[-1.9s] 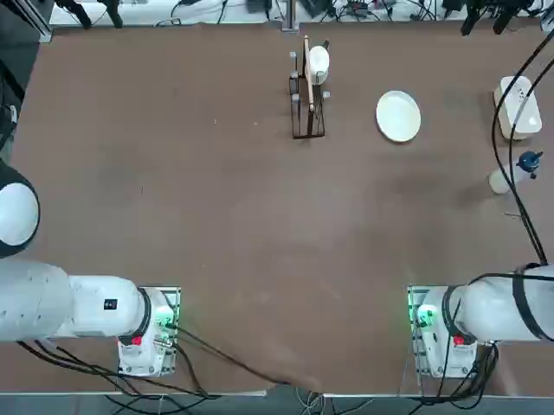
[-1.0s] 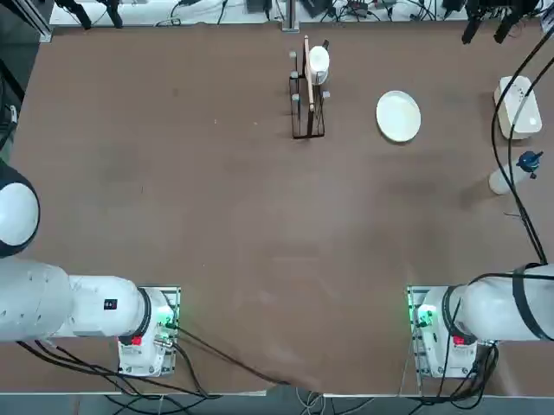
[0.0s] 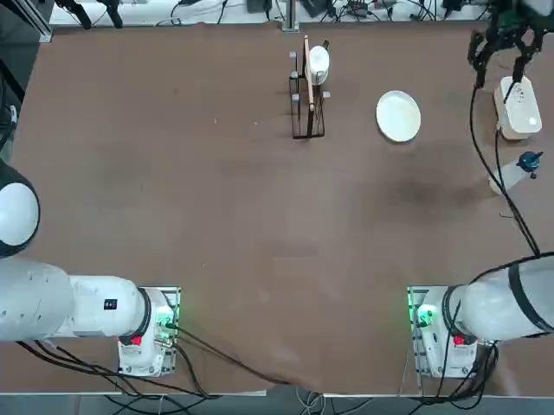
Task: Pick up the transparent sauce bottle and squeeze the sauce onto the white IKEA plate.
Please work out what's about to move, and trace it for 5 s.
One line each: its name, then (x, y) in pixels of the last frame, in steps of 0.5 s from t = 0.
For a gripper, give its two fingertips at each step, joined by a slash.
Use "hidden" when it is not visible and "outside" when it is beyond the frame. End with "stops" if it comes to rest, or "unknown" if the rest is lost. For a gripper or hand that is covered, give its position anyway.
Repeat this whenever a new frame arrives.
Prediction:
transparent sauce bottle with blue cap: (514, 173) (514, 173) (514, 173) (514, 173) (514, 173) (514, 173) (514, 173) (515, 174) (515, 176) (514, 174) (500, 147)
right gripper: (480, 87)/(516, 82) (473, 106)/(506, 95) (480, 120)/(503, 105) (488, 126)/(501, 119) (500, 119)/(497, 136) (510, 138)/(500, 156) (518, 155)/(506, 174) (524, 165)/(515, 185) (524, 169)/(521, 188) (521, 169)/(522, 184) (505, 141)/(507, 155)

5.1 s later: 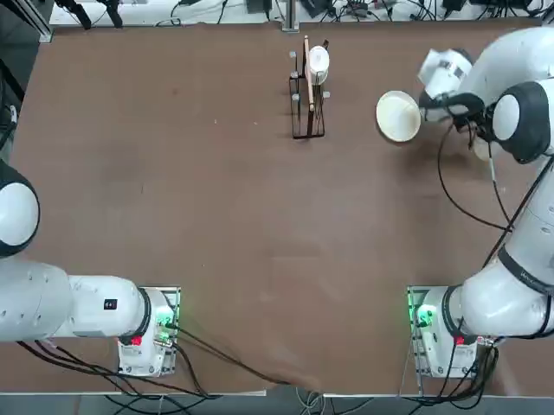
transparent sauce bottle with blue cap: (495, 138) (462, 99) (433, 106) (403, 113) (384, 123) (380, 130) (377, 136) (378, 131) (387, 122) (396, 120) (405, 125)
right gripper: (499, 132)/(502, 146) (467, 93)/(473, 107) (436, 99)/(442, 115) (404, 106)/(412, 122) (383, 116)/(394, 132) (375, 122)/(390, 138) (372, 128)/(388, 144) (372, 124)/(388, 139) (381, 116)/(396, 131) (390, 114)/(404, 131) (399, 120)/(415, 137)

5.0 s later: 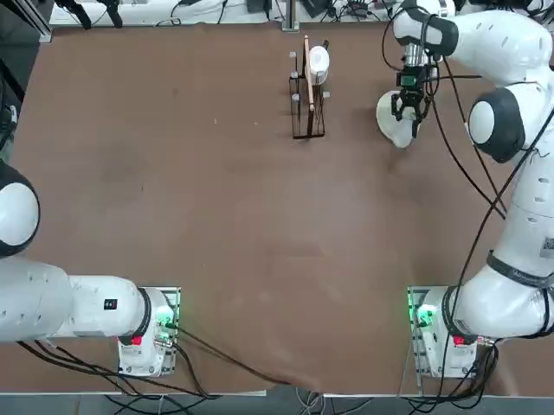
transparent sauce bottle with blue cap: (405, 125) (406, 133) (400, 137) (395, 138) (392, 133) (389, 123) (389, 118) (389, 117) (395, 114) (406, 105) hidden
right gripper: (399, 120)/(415, 137) (399, 129)/(416, 145) (392, 133)/(410, 148) (386, 134)/(405, 148) (384, 127)/(402, 142) (382, 116)/(397, 131) (383, 110)/(397, 126) (387, 109)/(398, 127) (396, 106)/(403, 124) (407, 99)/(413, 117) (433, 103)/(437, 119)

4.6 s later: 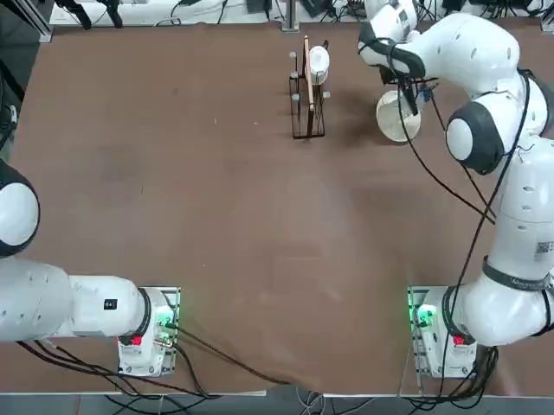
transparent sauce bottle with blue cap: (409, 103) hidden hidden hidden hidden hidden hidden (519, 174) stops
right gripper: (409, 98)/(415, 115) (440, 105)/(445, 121) (471, 112)/(474, 126) (490, 133)/(491, 148) (508, 155)/(509, 169) (519, 166)/(517, 182) (521, 168)/(515, 188) (512, 147)/(503, 169) (486, 117)/(481, 137) (447, 107)/(454, 126) (425, 90)/(442, 103)

